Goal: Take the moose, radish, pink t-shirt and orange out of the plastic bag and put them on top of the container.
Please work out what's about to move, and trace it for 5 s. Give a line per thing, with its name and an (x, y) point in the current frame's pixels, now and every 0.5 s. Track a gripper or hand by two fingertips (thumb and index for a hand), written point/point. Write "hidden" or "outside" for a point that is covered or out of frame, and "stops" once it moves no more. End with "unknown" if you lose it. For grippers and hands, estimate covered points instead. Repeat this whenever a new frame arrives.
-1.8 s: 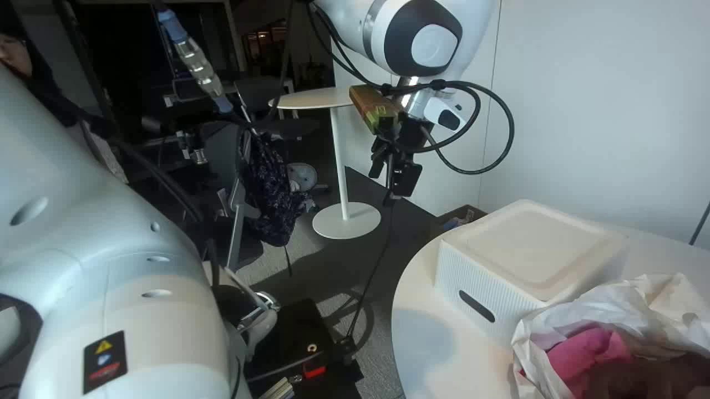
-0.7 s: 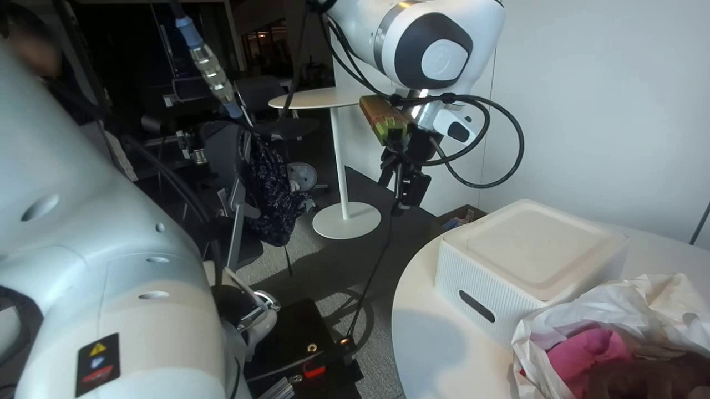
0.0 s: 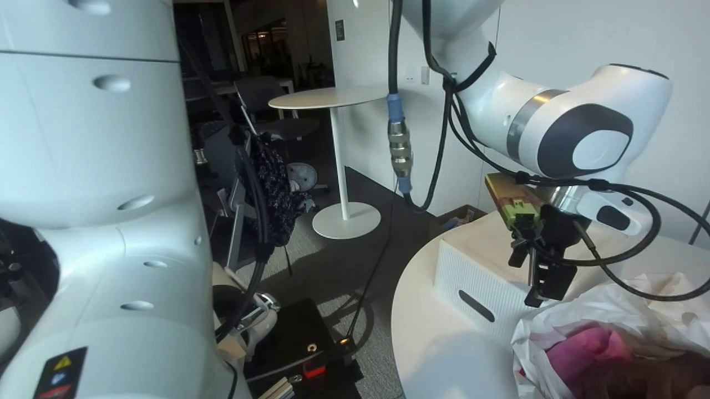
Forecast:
brown plush moose: (649, 380) (649, 380) (649, 380) (650, 382) (641, 371) (601, 322) (561, 272) (538, 237) (547, 231) (556, 224) (562, 224)
gripper: (530, 305)/(513, 268) (607, 347)/(587, 305) outside/(638, 362) outside/(641, 378) (627, 395)/(625, 387) (616, 364)/(614, 359) (564, 279)/(560, 276) (531, 220)/(527, 218) (538, 212)/(534, 210) (558, 212)/(549, 208) (605, 214)/(576, 205)

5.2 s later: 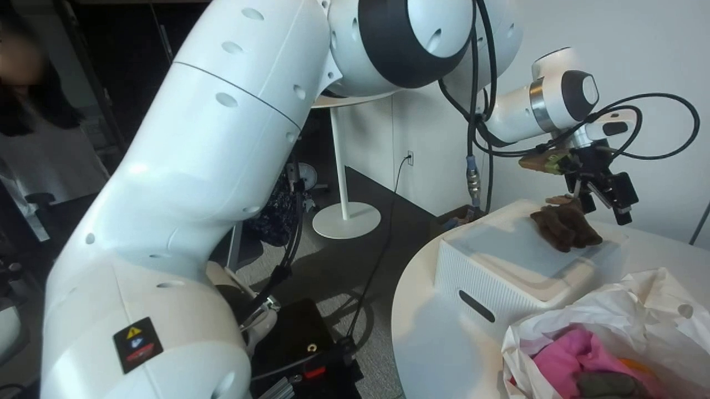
red plush radish with green leaves: (612, 387) (612, 387) (612, 387) (612, 387) (618, 393) (619, 393) (621, 388) (634, 367) (642, 311) (612, 238) (558, 218)
orange fruit: (635, 376) (635, 376) (635, 376) (638, 378) (657, 387) (660, 388) (660, 388) hidden hidden (660, 388) (660, 388)
gripper: (625, 222)/(592, 211) (659, 273)/(627, 256) (607, 361)/(594, 331) outside/(601, 371) outside/(648, 396) outside outside (637, 394)/(637, 392) (673, 297)/(672, 298) (606, 214)/(605, 214) (553, 206)/(551, 204)

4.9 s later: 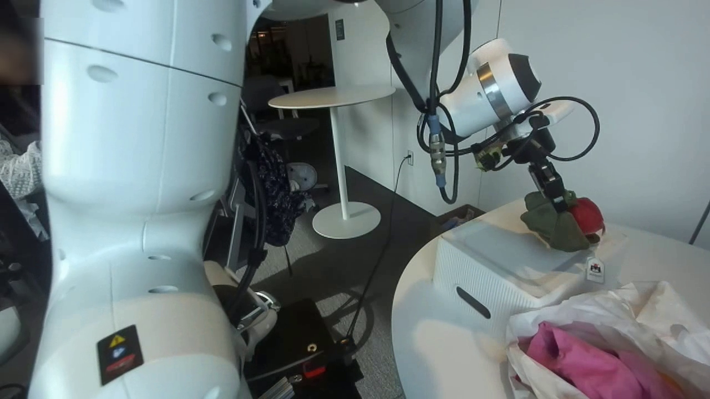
red plush radish with green leaves: (565, 222) (542, 210) (537, 211) (537, 215) (542, 217) (545, 215) (545, 215) hidden (545, 215) stops
human hand: outside (88, 106)/(96, 115) (50, 93)/(63, 107) outside outside outside outside outside outside outside outside
gripper: (564, 210)/(562, 208) (532, 199)/(530, 197) (525, 207)/(517, 195) (551, 214)/(532, 193) (593, 239)/(571, 217) (604, 285)/(586, 261) (593, 355)/(583, 326) (583, 392)/(579, 356) outside/(594, 373) (597, 383)/(595, 373) (648, 356)/(646, 352)

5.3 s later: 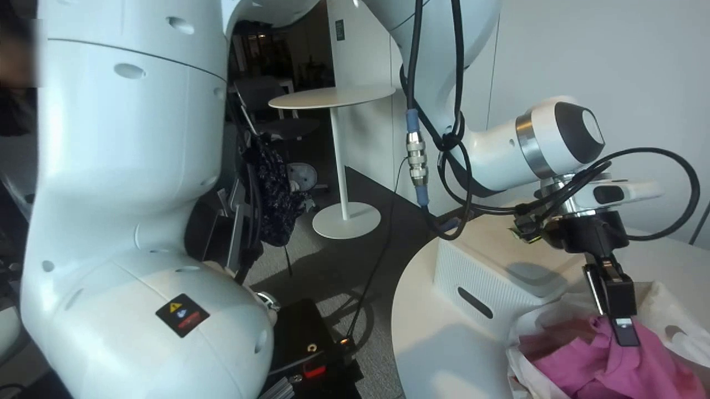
pink t-shirt: (607, 362) (609, 317) (610, 272) (599, 216) (572, 185) (553, 188) (543, 203) (534, 215) (531, 217) stops
gripper: (633, 344)/(630, 342) (607, 262)/(604, 260) (612, 189)/(609, 187) (599, 138)/(597, 135) (577, 100)/(575, 96) (524, 140)/(523, 137) (504, 195)/(502, 193) (498, 218)/(493, 212) (526, 215)/(509, 194) (590, 234)/(565, 209) (613, 278)/(596, 247)

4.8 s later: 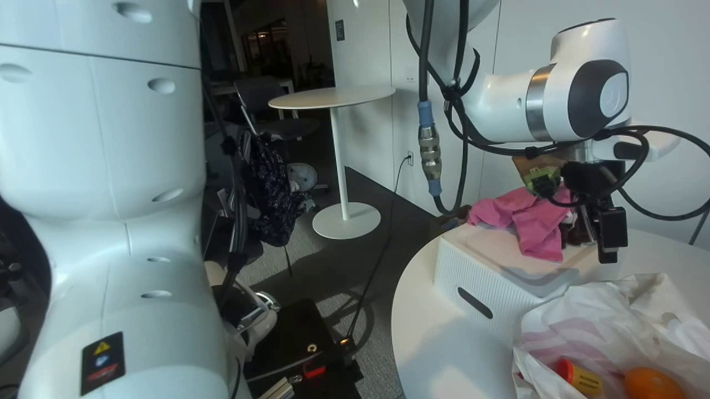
orange fruit: (653, 388) (653, 388) (653, 388) (653, 388) (657, 390) hidden hidden hidden (539, 263) (506, 243) (501, 233)
human hand: outside outside outside outside outside outside outside outside (18, 129)/(47, 134) (51, 128)/(72, 131) (59, 123)/(80, 127)
gripper: (609, 260)/(587, 232) (609, 305)/(601, 273) (598, 334)/(600, 301) (602, 375)/(603, 341) outside/(643, 370) outside/(659, 378) outside/(668, 387) (630, 361)/(619, 331) (575, 298)/(554, 279) (521, 261)/(498, 243) (516, 247)/(495, 230)

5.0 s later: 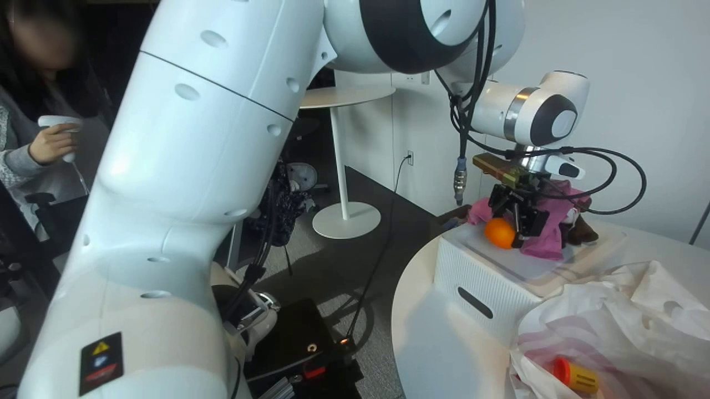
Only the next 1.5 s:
gripper: (516, 247)/(495, 230) (531, 253)/(506, 234) (526, 253)/(509, 234) (538, 250)/(529, 230)

